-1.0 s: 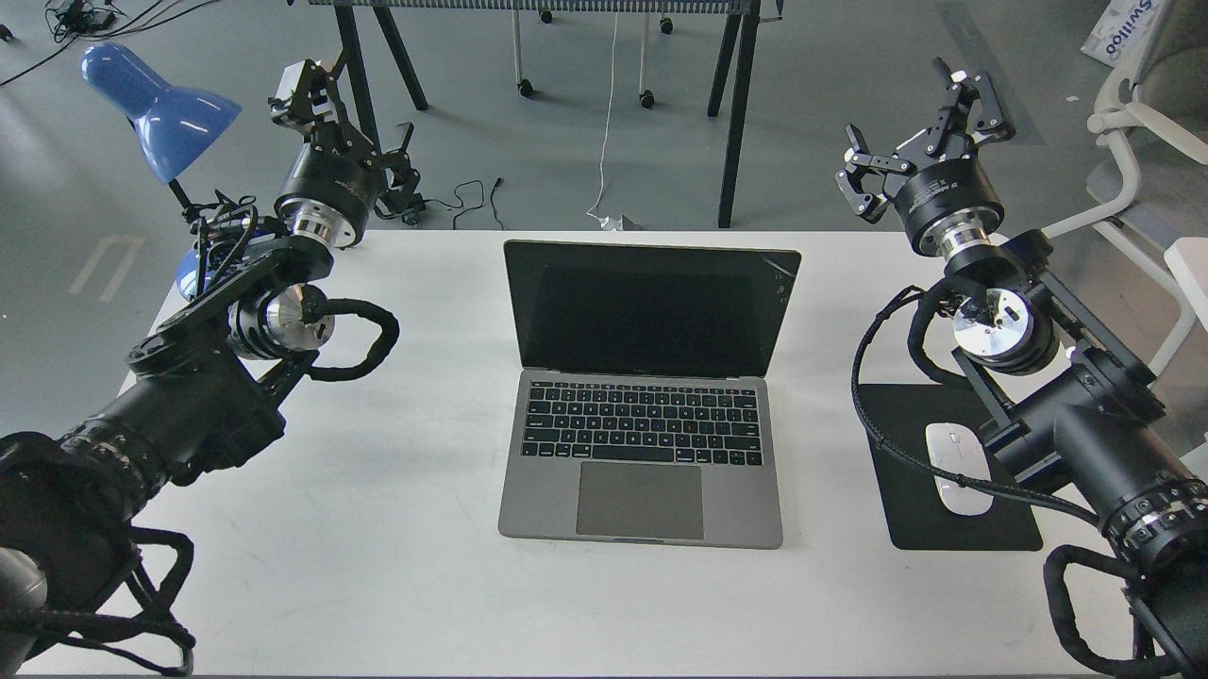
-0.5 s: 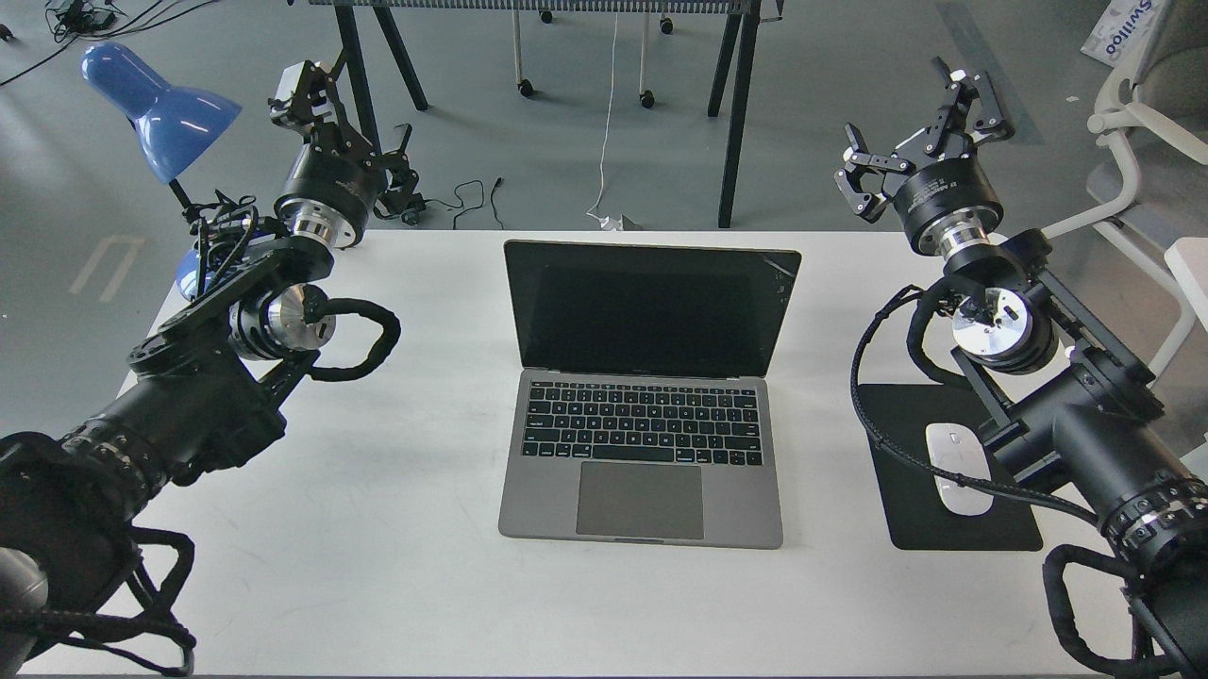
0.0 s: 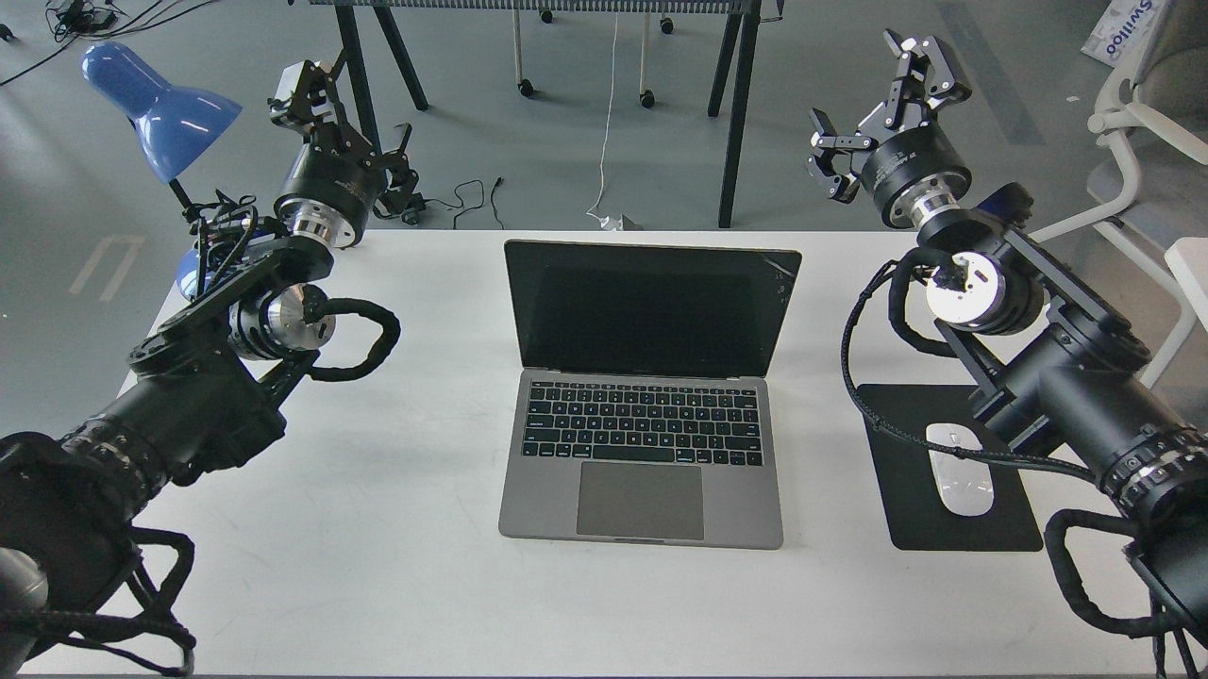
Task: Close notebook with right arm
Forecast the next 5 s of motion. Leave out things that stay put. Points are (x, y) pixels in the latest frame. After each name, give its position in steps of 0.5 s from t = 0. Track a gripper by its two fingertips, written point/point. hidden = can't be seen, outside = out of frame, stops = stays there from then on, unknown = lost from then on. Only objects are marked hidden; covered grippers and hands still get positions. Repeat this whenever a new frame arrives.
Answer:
grey laptop: (646, 394) (646, 394) (646, 395) (646, 399) (646, 411) (645, 423) (644, 455) stops
robot's right gripper: (883, 31)/(815, 104) (790, 42)/(781, 123) (735, 109)/(746, 181) (714, 141)/(728, 212) (689, 212)/(724, 267) (633, 290)/(683, 325) (633, 414)/(691, 423) (661, 496)/(719, 493) (631, 366)/(688, 374) (727, 29)/(740, 105) (828, 26)/(768, 103)

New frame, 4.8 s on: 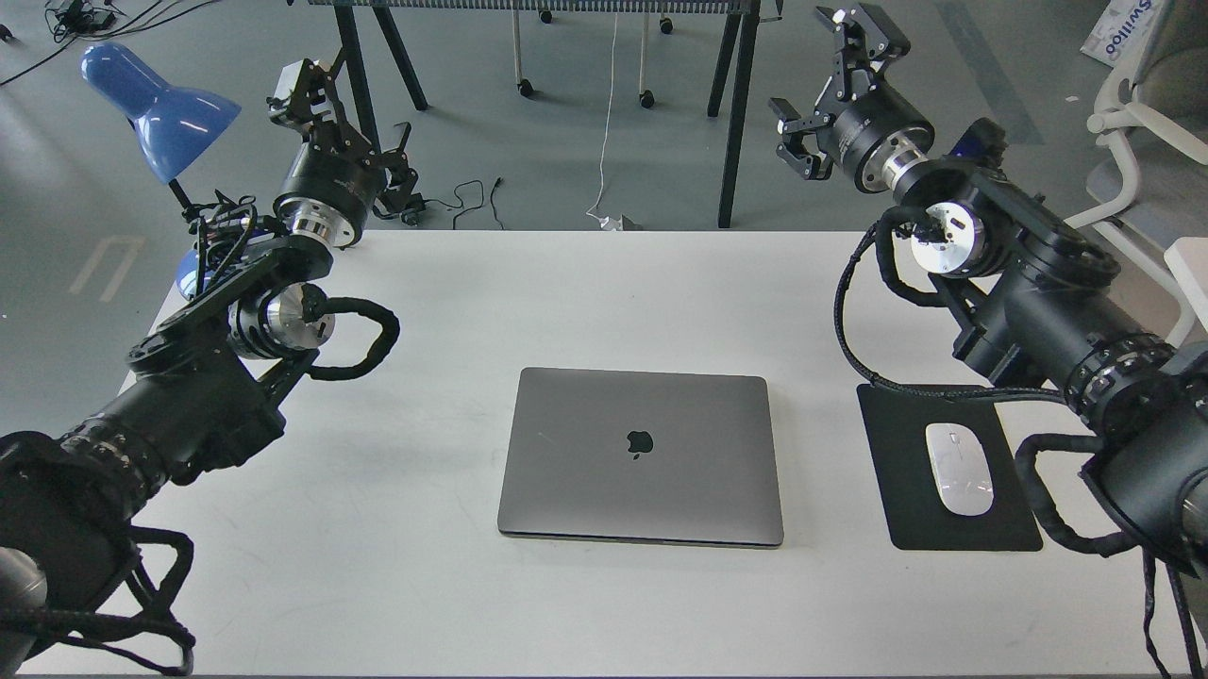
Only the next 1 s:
robot's right gripper: (820, 12)/(775, 95) (841, 43)/(776, 116) (860, 31)/(789, 102)

